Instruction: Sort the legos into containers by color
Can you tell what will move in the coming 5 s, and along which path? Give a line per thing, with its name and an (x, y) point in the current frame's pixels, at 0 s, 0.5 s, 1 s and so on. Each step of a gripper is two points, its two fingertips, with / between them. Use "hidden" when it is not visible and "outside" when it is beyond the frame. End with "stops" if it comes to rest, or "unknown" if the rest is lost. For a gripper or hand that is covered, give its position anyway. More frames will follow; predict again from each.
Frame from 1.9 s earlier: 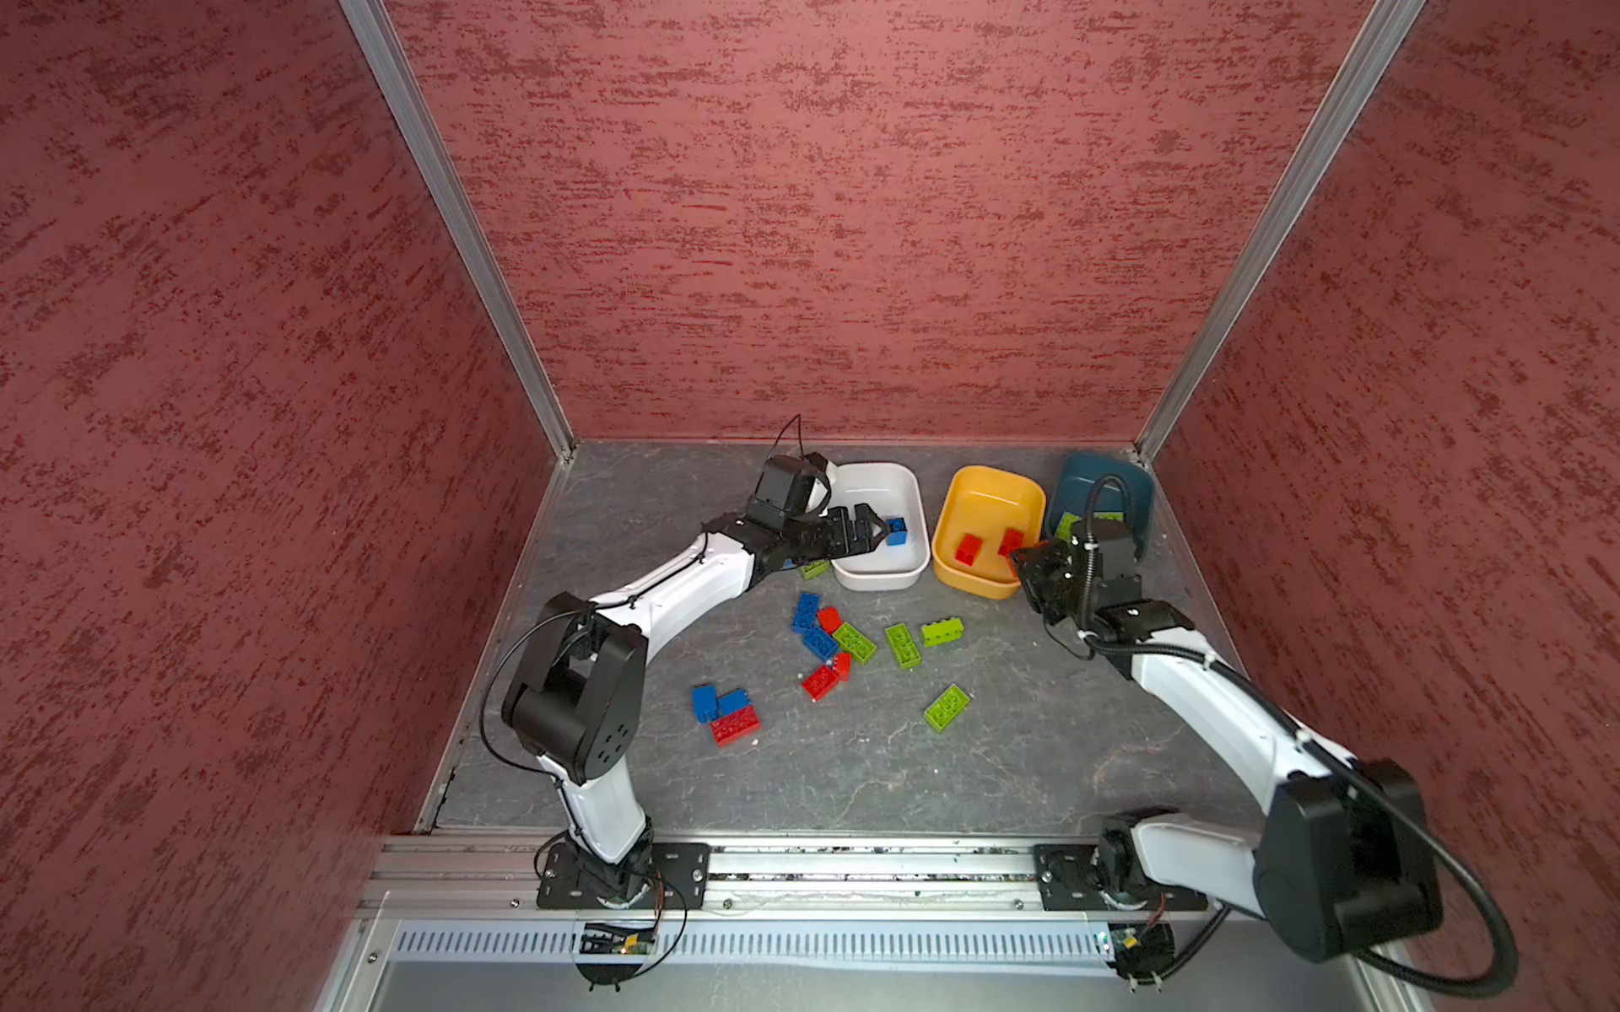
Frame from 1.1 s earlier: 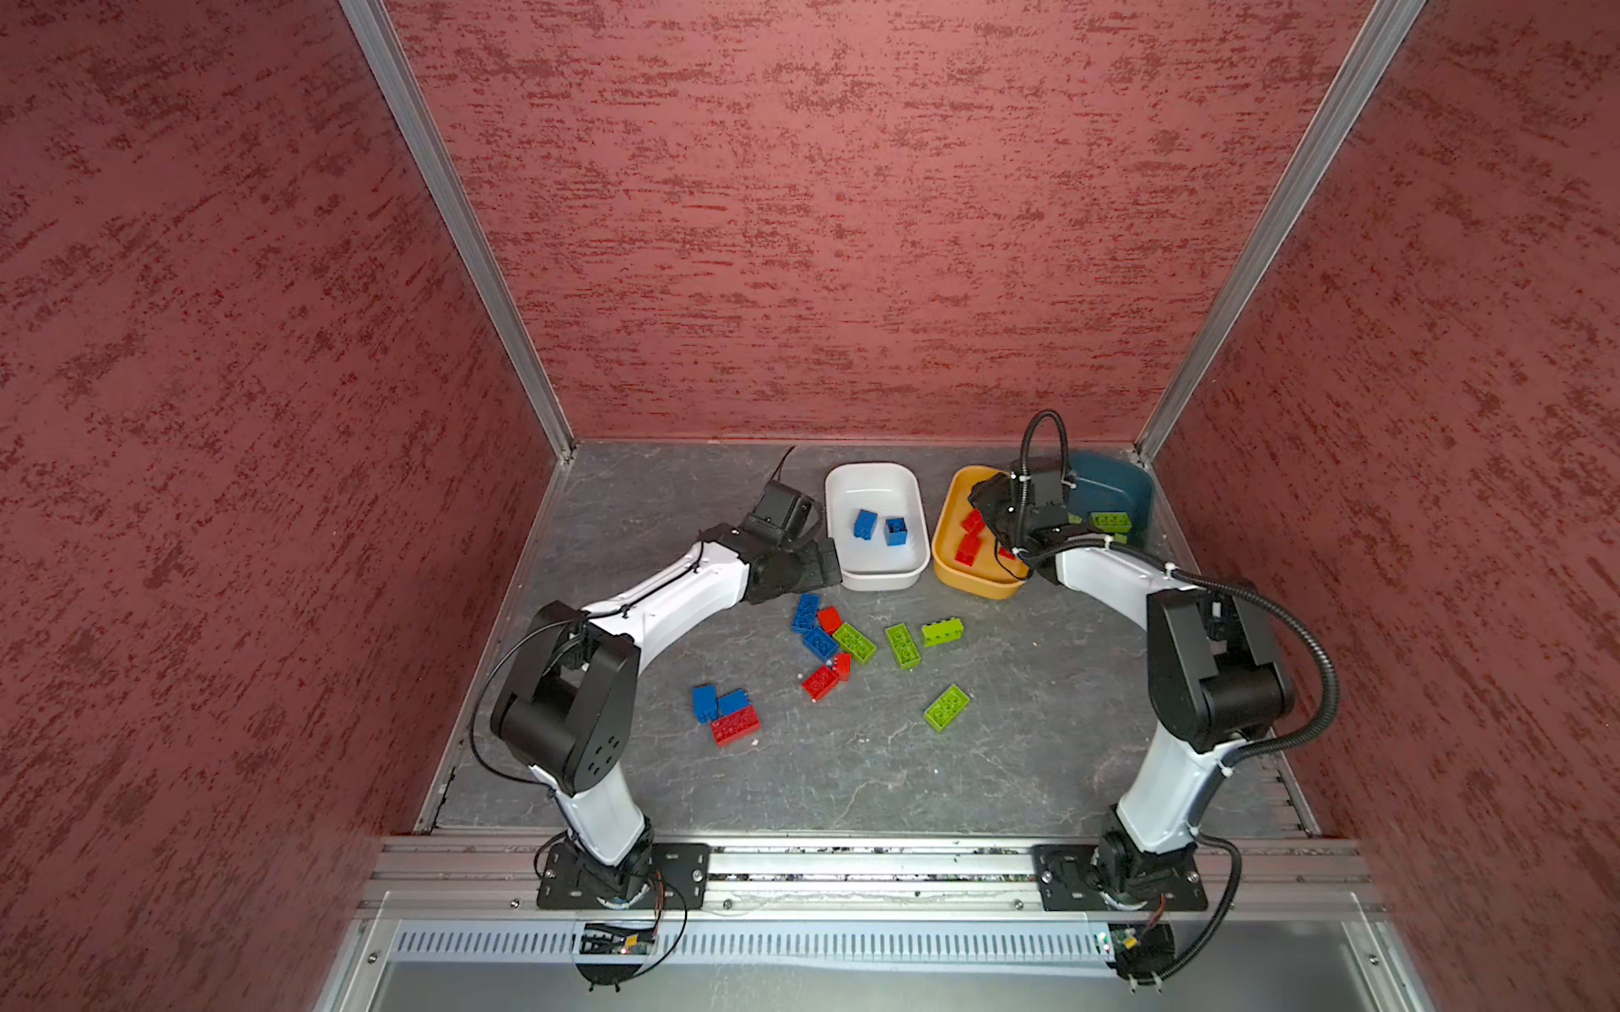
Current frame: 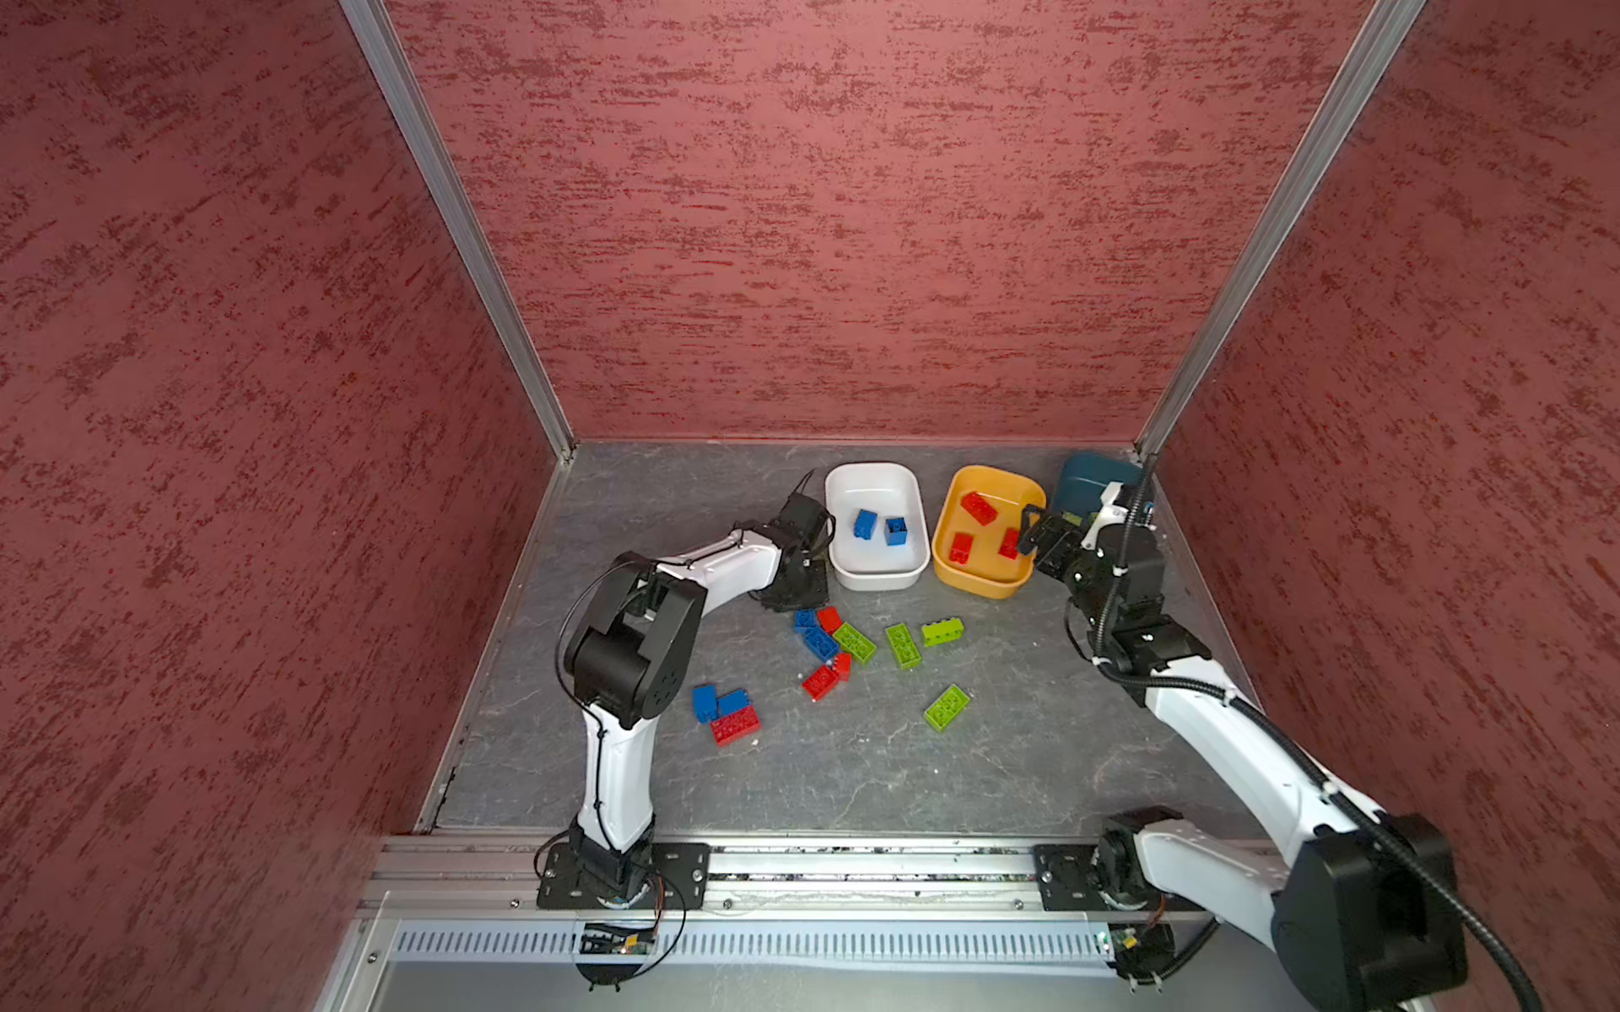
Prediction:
small blue lego brick: (802, 620) (795, 607) (785, 554) (785, 554) (785, 554) (785, 554) (785, 554) (785, 554) hidden hidden (785, 554)
green lego brick: (947, 706) (947, 706) (947, 706) (947, 706) (947, 706) (947, 706) (951, 711) hidden hidden (1086, 505) (1076, 498)
robot's left gripper: (797, 602)/(818, 600) (787, 585)/(806, 582) (843, 510)/(861, 507) (831, 482)/(873, 483) (831, 491)/(888, 494) (807, 514)/(863, 511) (794, 514)/(851, 509) (786, 522)/(843, 515) (784, 536)/(842, 528) (754, 564)/(813, 550) (714, 622)/(776, 602)
robot's right gripper: (1024, 508)/(1075, 535) (1004, 543)/(1059, 555) (973, 603)/(1023, 616) (950, 634)/(1002, 648) (931, 695)/(991, 712) (925, 700)/(969, 709) (942, 709)/(966, 714) (975, 641)/(994, 647) (1078, 531)/(1093, 543) (1087, 475)/(1107, 495) (1076, 475)/(1113, 515)

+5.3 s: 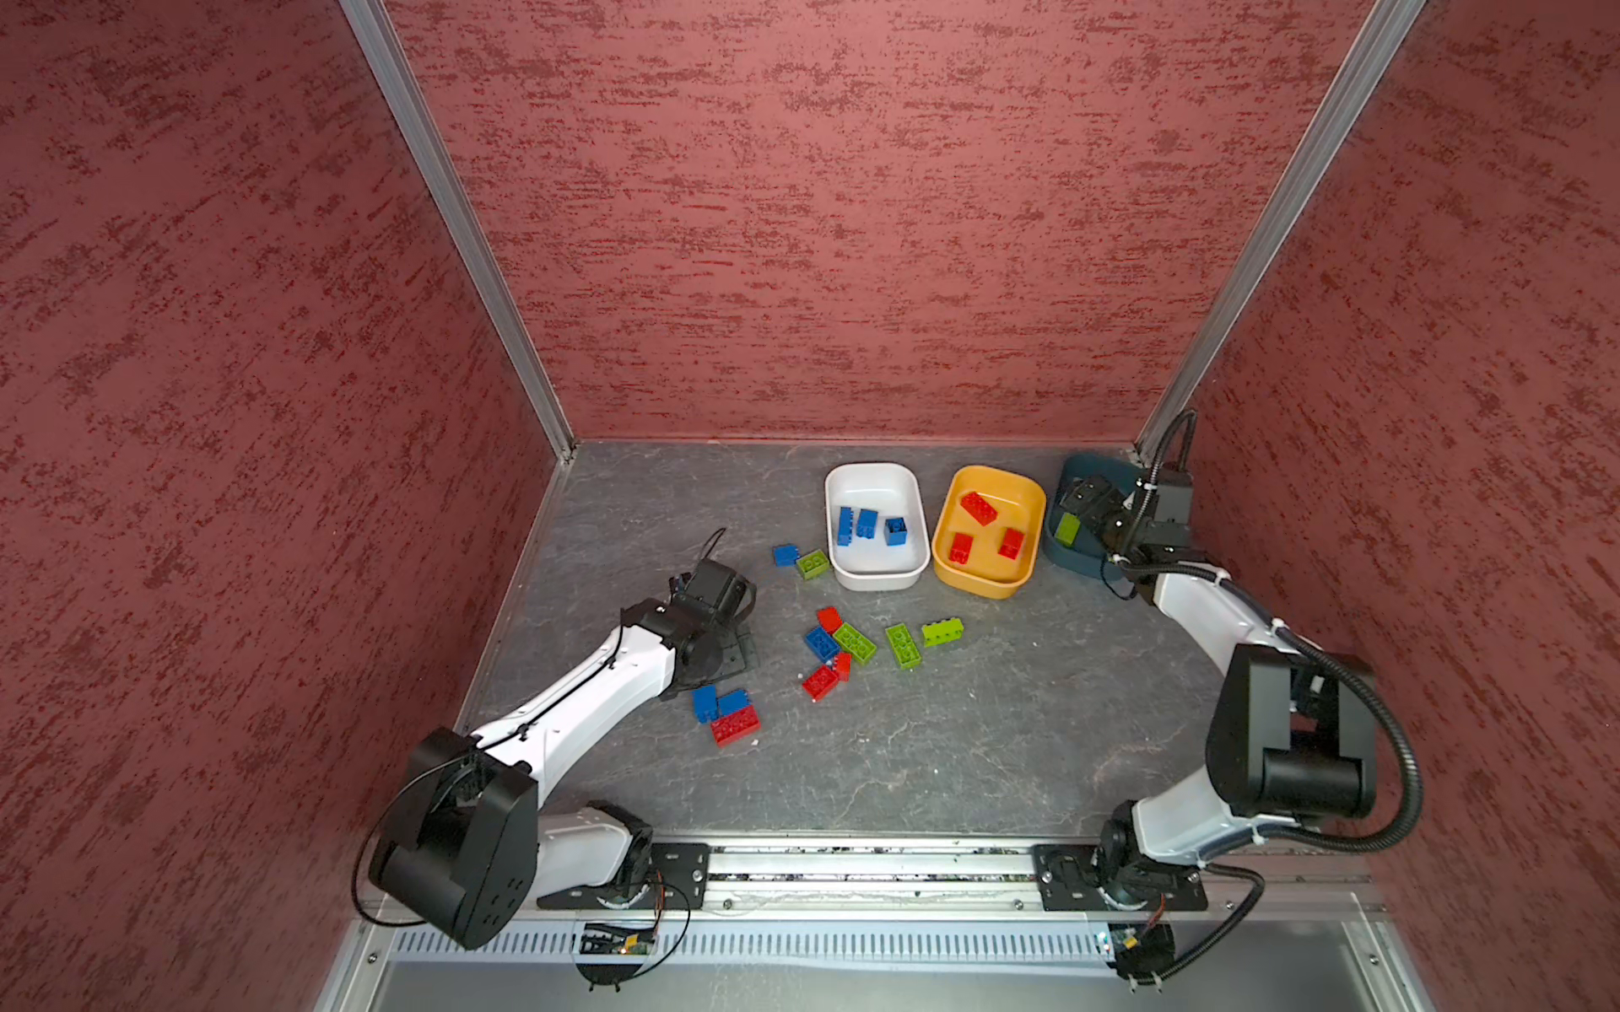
blue lego brick: (704, 701) (704, 701) hidden hidden hidden (871, 567) stops
blue lego brick: (732, 701) (732, 701) (754, 694) (776, 688) stops
robot's left gripper: (684, 676)/(742, 656) (692, 709)/(721, 698) (727, 694)/(748, 688) (787, 603)/(806, 599) (843, 518)/(861, 516) (853, 513)/(900, 512) (822, 513)/(878, 511) (812, 526)/(867, 521) (832, 534)/(886, 533) (823, 538)/(878, 536) (799, 559)/(856, 554)
robot's right gripper: (1074, 486)/(1113, 525) (1073, 513)/(1109, 556) (1070, 514)/(1107, 556) (996, 524)/(1046, 544) (959, 566)/(1012, 568) (933, 630)/(985, 623) (918, 635)/(968, 621) (920, 637)/(955, 627) (962, 581)/(1000, 577) (1072, 541)/(1109, 555) (1079, 512)/(1124, 532)

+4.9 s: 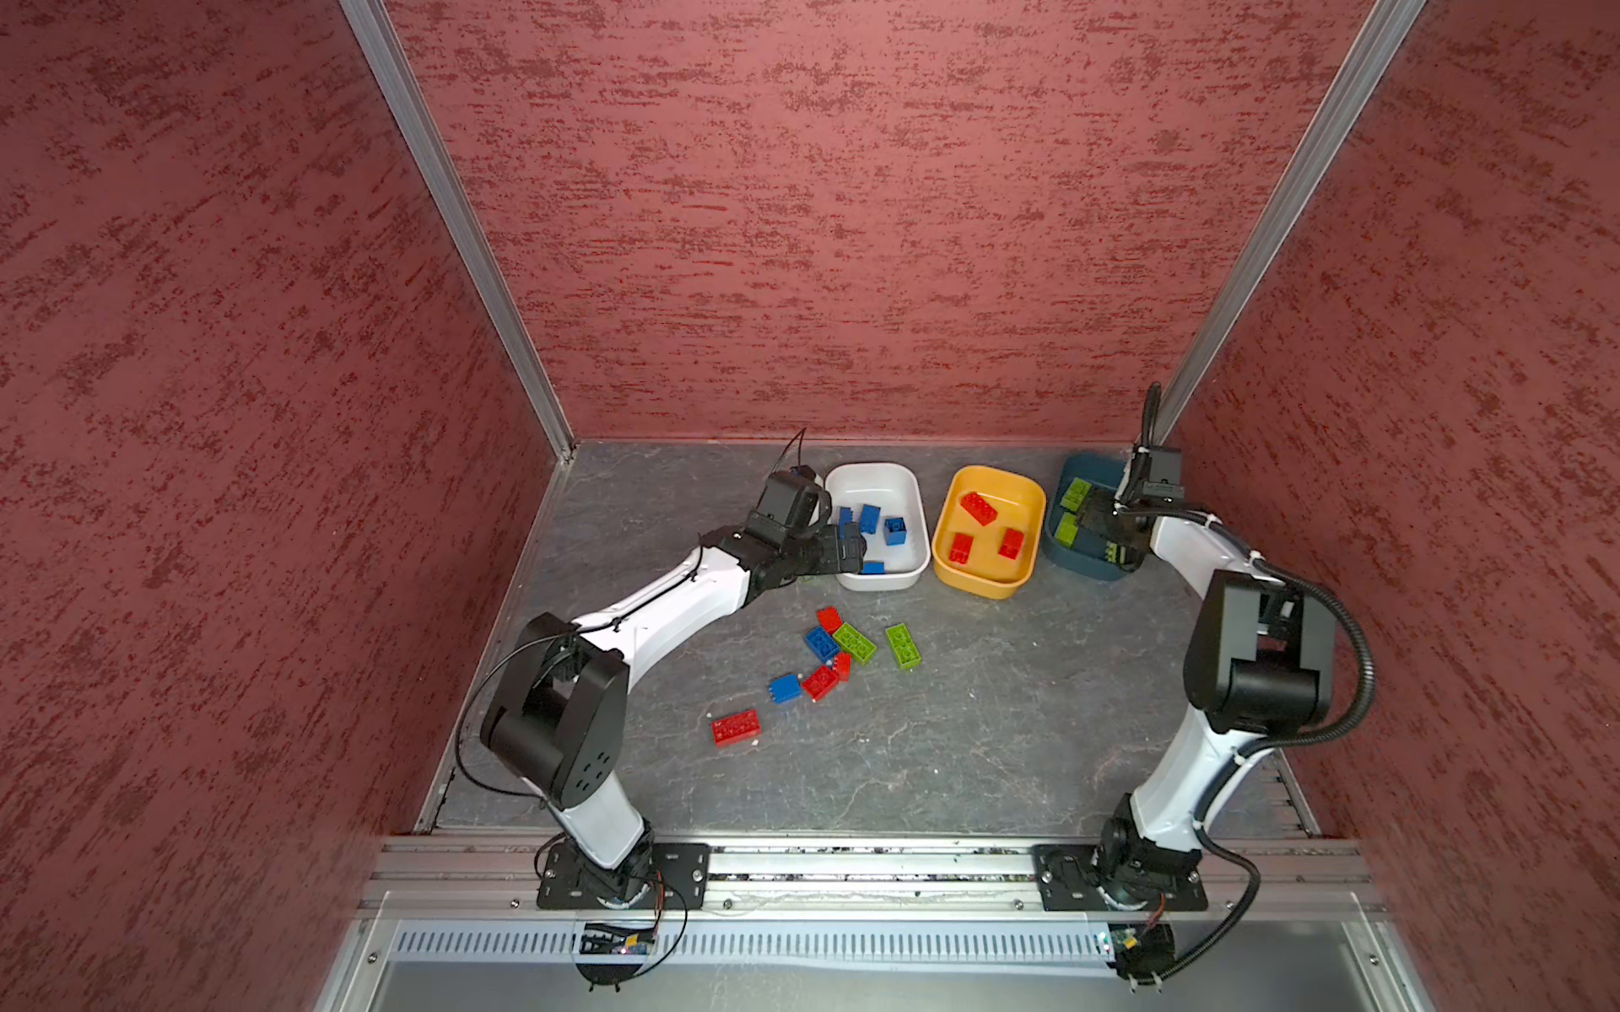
blue lego brick: (785, 686) (785, 686) (785, 686) (785, 686) hidden hidden (792, 696) hidden hidden (866, 546) (866, 546)
robot's left gripper: (808, 550)/(864, 545) (762, 597)/(821, 591) (749, 617)/(808, 609) (757, 662)/(802, 663) (768, 684)/(807, 696) (778, 686)/(821, 699) (767, 680)/(810, 686) (779, 693)/(804, 699) (816, 572)/(842, 574) (854, 519)/(883, 521) (827, 515)/(882, 514)
robot's right gripper: (1085, 512)/(1122, 527) (1069, 518)/(1123, 542) (1046, 520)/(1098, 547) (1040, 522)/(1088, 553) (1040, 521)/(1087, 552) (1038, 524)/(1084, 556) (1035, 526)/(1080, 558) (1028, 527)/(1075, 557) (978, 551)/(1028, 566) (901, 640)/(945, 633) (889, 659)/(919, 647)

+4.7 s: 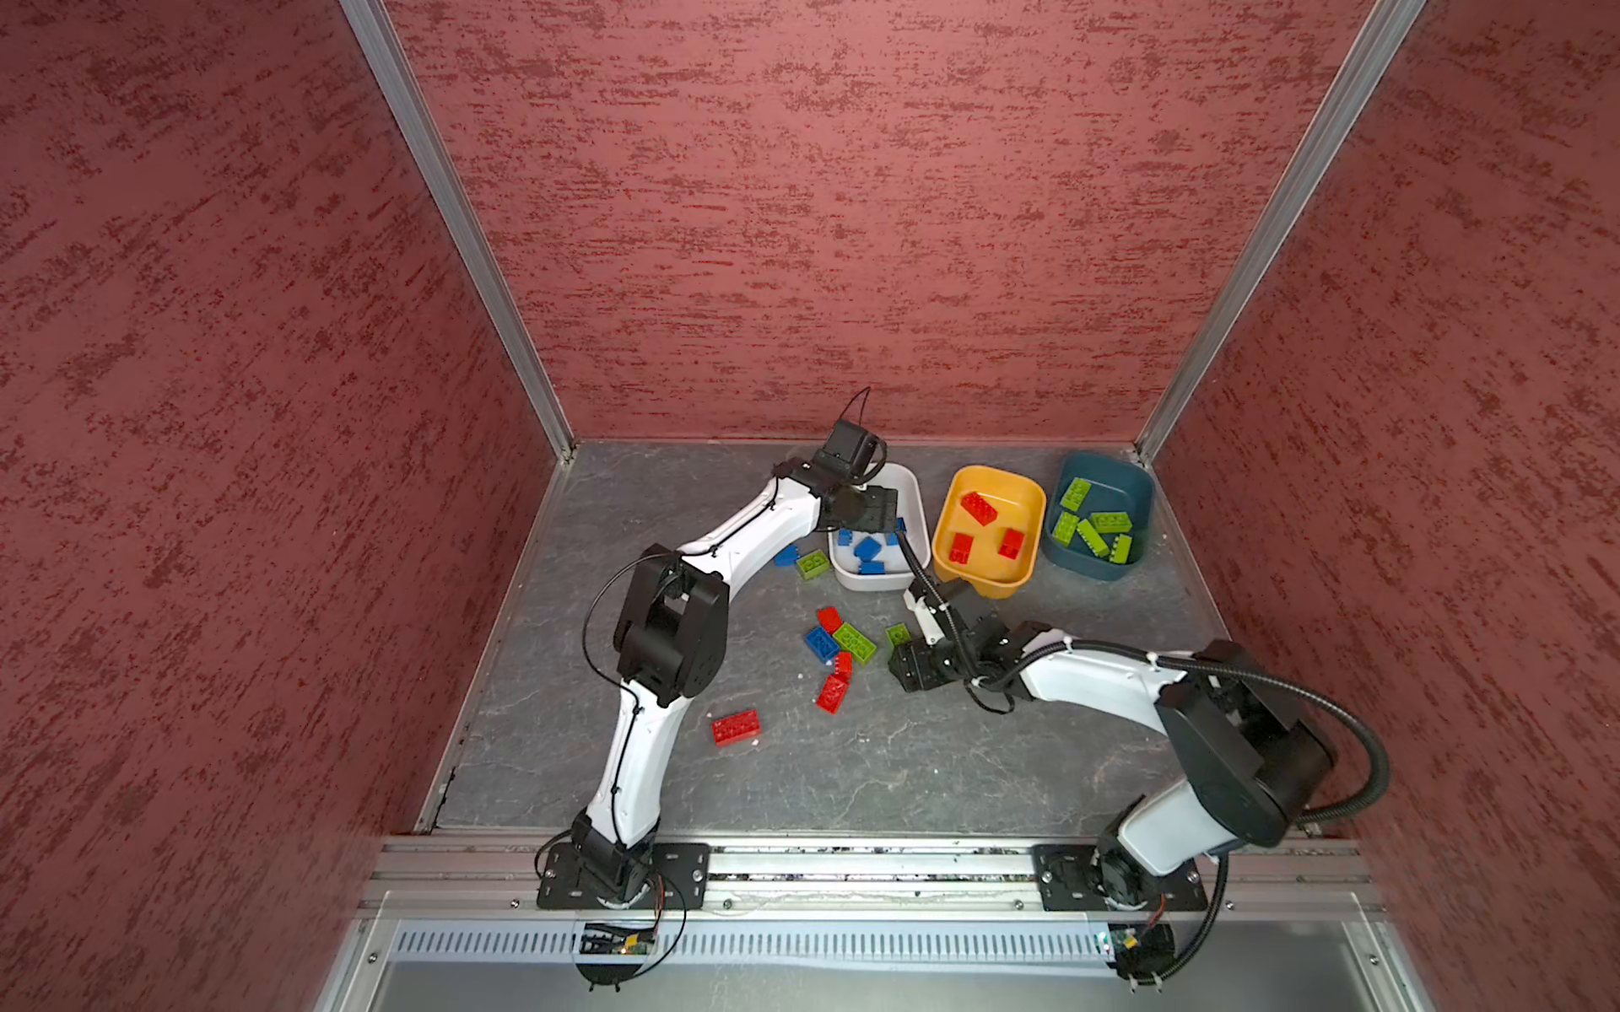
green lego brick: (901, 645) (901, 645) (932, 622) (1025, 552) hidden hidden (1073, 514) stops
robot's left gripper: (843, 513)/(893, 516) (809, 516)/(865, 512) (798, 535)/(854, 526) (799, 542)/(853, 530) (788, 564)/(844, 553) (794, 650)/(855, 655) (798, 681)/(851, 697) (818, 691)/(845, 703) (868, 644)/(886, 653) (950, 550)/(968, 558) (977, 519)/(1023, 534)
robot's right gripper: (891, 666)/(931, 654) (895, 657)/(920, 645) (905, 650)/(922, 640) (1012, 562)/(1031, 562) (1067, 511)/(1086, 515) (1068, 507)/(1104, 516) (1074, 490)/(1131, 510) (1077, 491)/(1135, 511) (1083, 491)/(1141, 514) (1070, 489)/(1125, 512) (1064, 502)/(1116, 527)

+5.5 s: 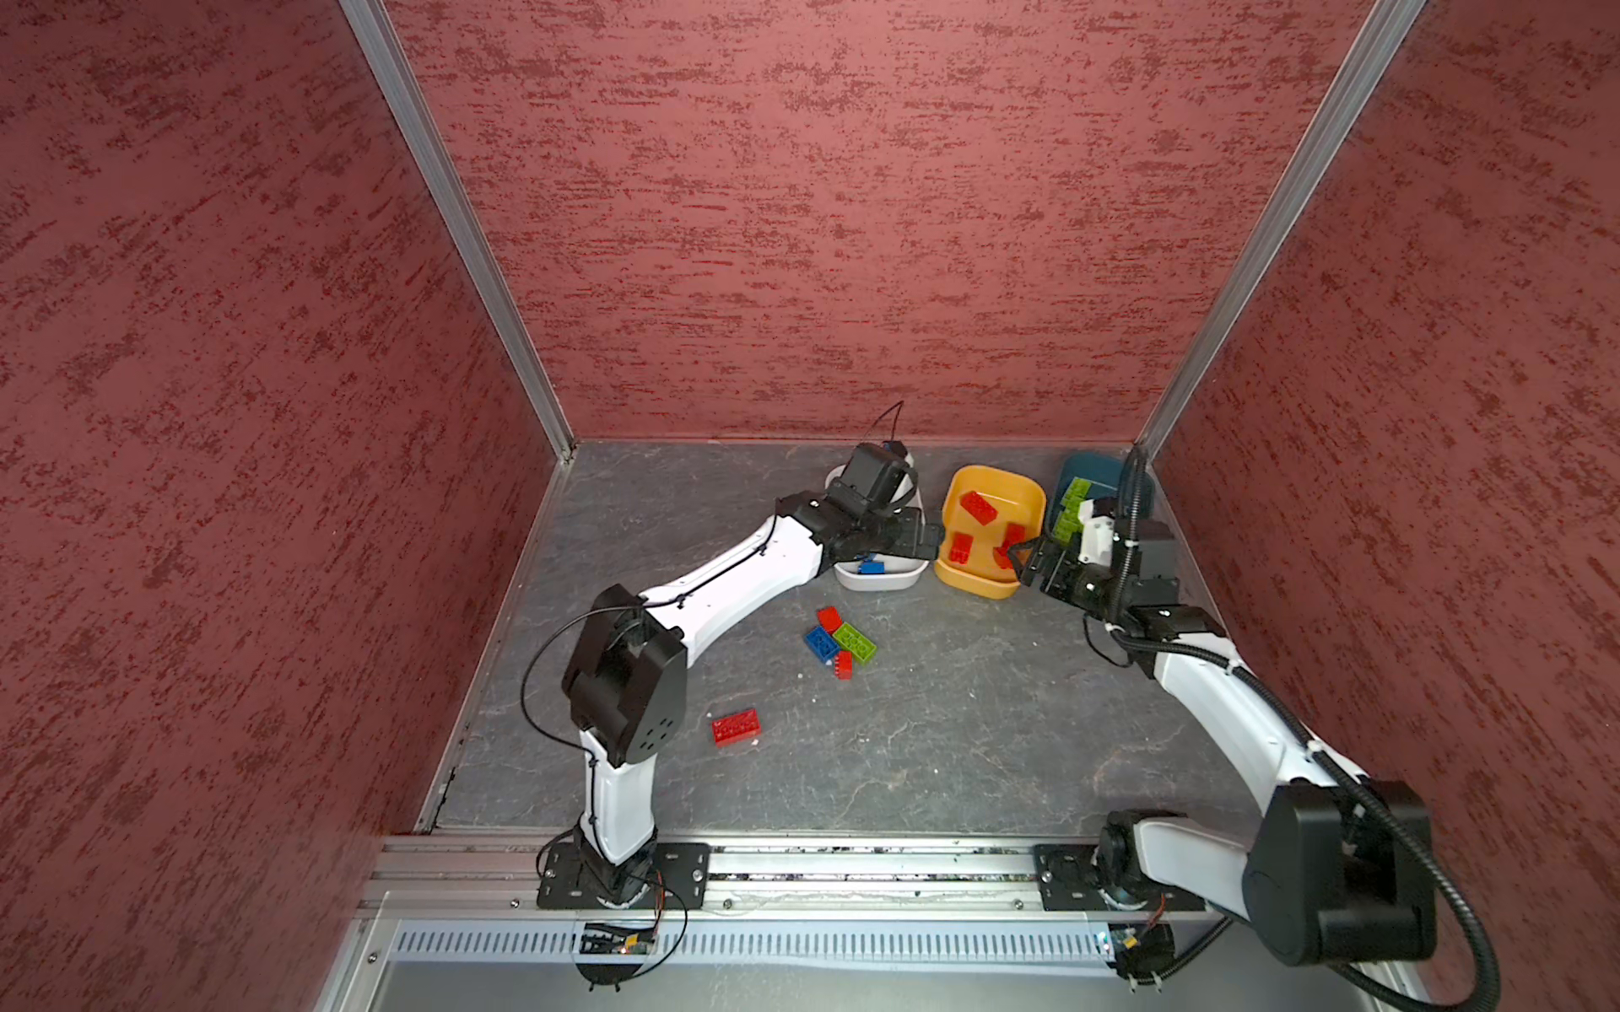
green lego brick: (856, 643) (856, 643) (856, 643) (856, 643) (909, 613) (1069, 530) (1104, 524) (1108, 538) hidden hidden hidden
robot's left gripper: (885, 528)/(944, 535) (765, 583)/(823, 567) (711, 622)/(771, 600) (682, 703)/(744, 672) (686, 741)/(751, 717) (698, 743)/(763, 724) (705, 750)/(766, 738) (723, 737)/(766, 728) (740, 710)/(783, 705) (821, 616)/(862, 618) (932, 546)/(968, 553)
robot's right gripper: (1007, 550)/(1053, 569) (894, 633)/(932, 613) (860, 668)/(883, 643) (851, 659)/(865, 640) (856, 642)/(868, 628) (1059, 519)/(1078, 522) (1091, 507)/(1132, 523) (1090, 502)/(1146, 526) (1097, 520)/(1154, 548) (1083, 524)/(1130, 557) (1081, 531)/(1125, 566)

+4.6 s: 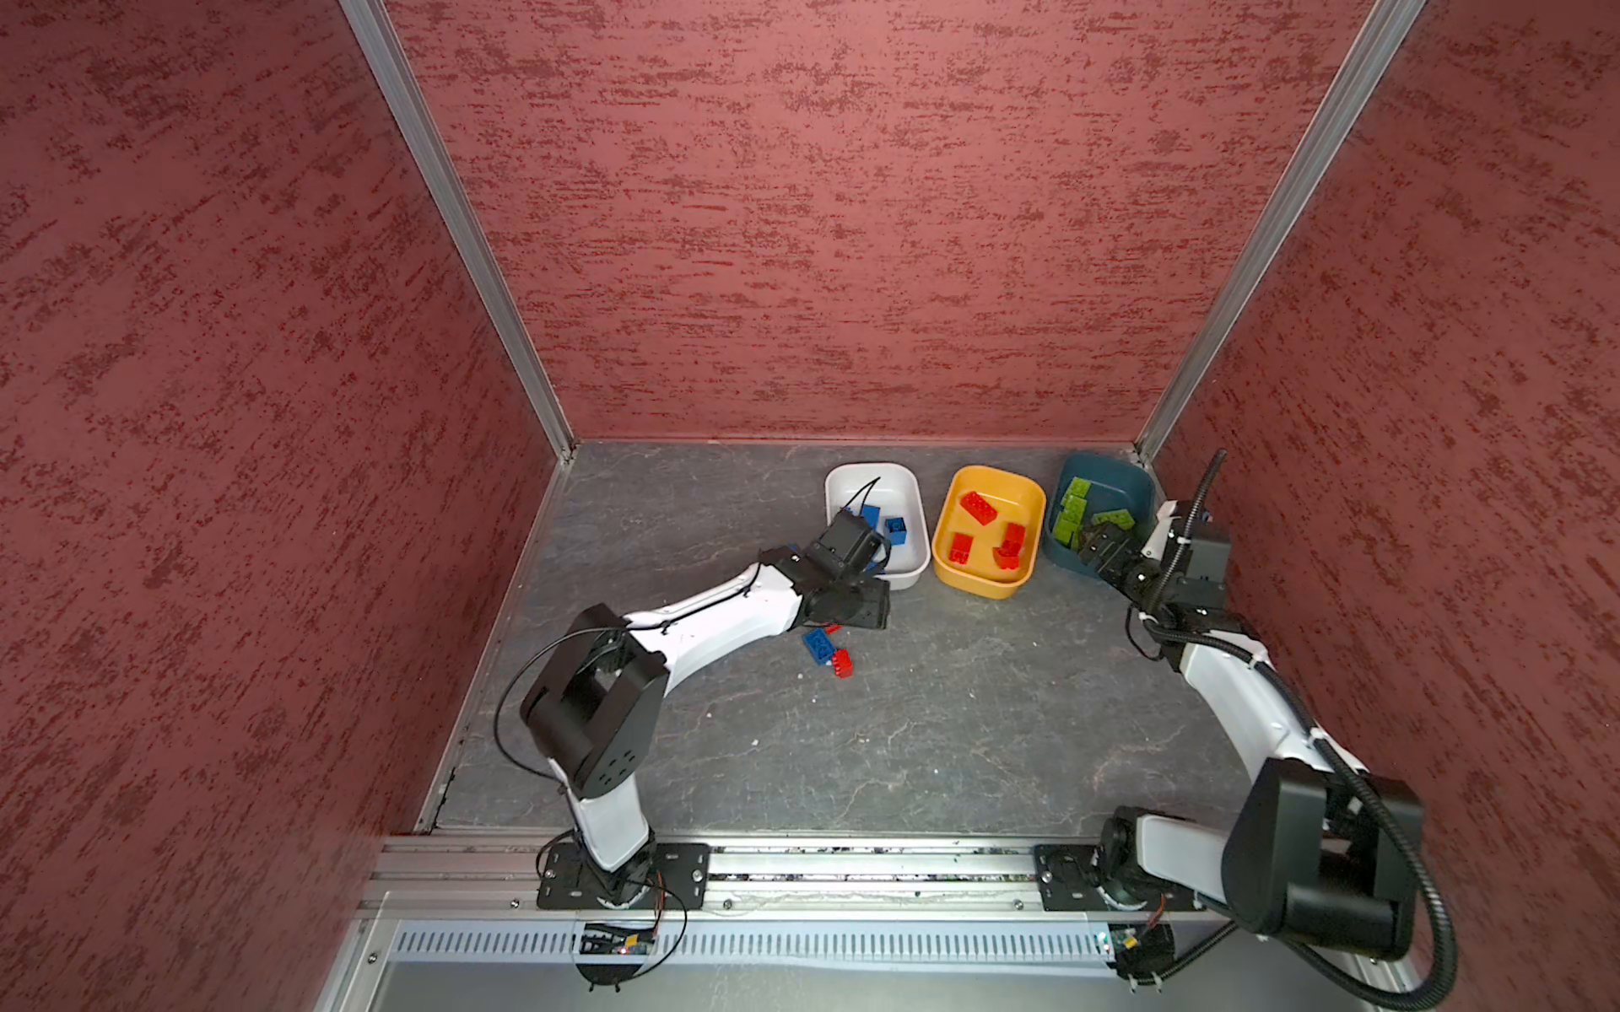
small red lego brick: (840, 665) (840, 665) (840, 665) (840, 665) (840, 665) hidden hidden hidden hidden hidden (1007, 514)
robot's left gripper: (848, 605)/(887, 609) (954, 529)/(989, 535) (956, 519)/(1007, 528) (894, 511)/(945, 512) (778, 539)/(831, 520) (741, 552)/(792, 527) (740, 554)/(791, 528) (742, 562)/(794, 537) (728, 560)/(784, 538) stops
robot's right gripper: (1082, 530)/(1127, 565) (1079, 532)/(1123, 567) (1052, 538)/(1096, 568) (970, 563)/(1020, 578) (853, 637)/(900, 617) (833, 660)/(859, 642) (834, 666)/(849, 655) (892, 610)/(905, 605) (995, 540)/(1008, 542) (1013, 505)/(1026, 508) (998, 478)/(1035, 487)

